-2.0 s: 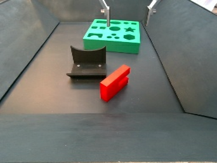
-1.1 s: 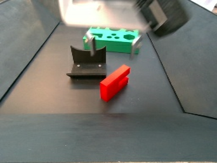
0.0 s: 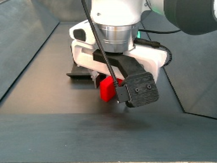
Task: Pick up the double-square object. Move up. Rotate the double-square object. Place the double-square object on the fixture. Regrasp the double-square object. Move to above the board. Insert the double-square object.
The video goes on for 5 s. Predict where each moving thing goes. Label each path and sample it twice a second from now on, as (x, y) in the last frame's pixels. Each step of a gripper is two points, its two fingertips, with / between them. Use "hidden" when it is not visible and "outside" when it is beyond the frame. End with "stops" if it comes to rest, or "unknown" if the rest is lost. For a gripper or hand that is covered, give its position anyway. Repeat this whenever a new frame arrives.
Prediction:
red double-square peg: (115, 83) (115, 84) (116, 84) (117, 85) (123, 68) (129, 51) (141, 42) (144, 42) (146, 42) (148, 43) (149, 45)
gripper: (99, 87)/(126, 96) (108, 90)/(124, 96) (109, 90)/(121, 94) (109, 90)/(120, 94) (109, 81)/(121, 85) (122, 55)/(135, 58) (133, 46)/(145, 50) (133, 46)/(143, 51) (135, 45)/(141, 52) (137, 45)/(139, 52) (140, 46)/(137, 52)

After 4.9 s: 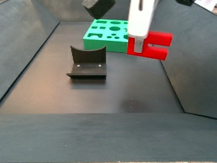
red double-square peg: (149, 45) (148, 46) (147, 47) (145, 48) (143, 51) (140, 62) (138, 70) (137, 74) (137, 77) stops
gripper: (139, 45)/(137, 52) (141, 46)/(135, 51) (143, 47)/(133, 50) (144, 48)/(132, 49) (145, 49)/(132, 49) (142, 62)/(130, 62) (140, 73)/(128, 74) (139, 75)/(128, 75) (143, 75)/(123, 76) (147, 67)/(121, 67) (151, 52)/(123, 52)

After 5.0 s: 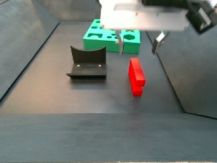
gripper: (151, 52)/(123, 52) (151, 48)/(125, 52) (148, 46)/(128, 55) (144, 44)/(132, 57) (139, 43)/(138, 58) (134, 43)/(143, 58) (130, 44)/(148, 58) (127, 45)/(151, 56) (125, 47)/(153, 54) (124, 49)/(153, 51) (124, 54)/(152, 54)

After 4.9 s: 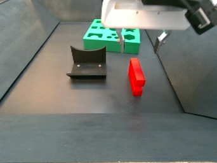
red double-square peg: (137, 77) (137, 77) (137, 76) (137, 75) (140, 63) (143, 48) (147, 29) (140, 28) (127, 33) (110, 38) (95, 30)
gripper: (124, 51)/(153, 52) (123, 64)/(150, 65) (122, 74)/(147, 75) (128, 77)/(139, 78) (130, 67)/(141, 67) (131, 55)/(144, 56) (134, 38)/(148, 39) (132, 31)/(146, 32) (115, 40)/(129, 41) (102, 45)/(115, 45) (88, 34)/(101, 34)

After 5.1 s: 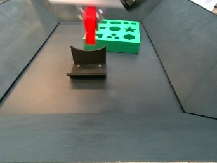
red double-square peg: (91, 23) (85, 15) (85, 17) (87, 38) (87, 53) (86, 55) stops
gripper: (84, 28)/(97, 28) (80, 16)/(93, 17) (80, 15)/(93, 15) (82, 32)/(94, 32) (82, 52)/(92, 52) (81, 53)/(92, 53) (73, 48)/(98, 48) (69, 28)/(97, 28) (70, 8)/(98, 8) (71, 5)/(99, 3) (71, 7)/(99, 4)

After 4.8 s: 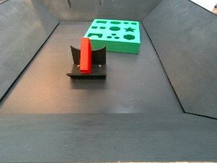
red double-square peg: (86, 55) (86, 55) (86, 55) (86, 55) (86, 55) (86, 55) (86, 55) (86, 55) (87, 55) (90, 51) (94, 33)
gripper: (71, 6)/(99, 4) (71, 7)/(99, 5) (71, 6)/(101, 5) (71, 5)/(102, 4) (71, 4)/(102, 3) (74, 18)/(103, 15) (77, 38)/(103, 36) (78, 52)/(103, 50) (77, 56)/(101, 54) (86, 55)/(97, 54) (89, 36)/(101, 35)

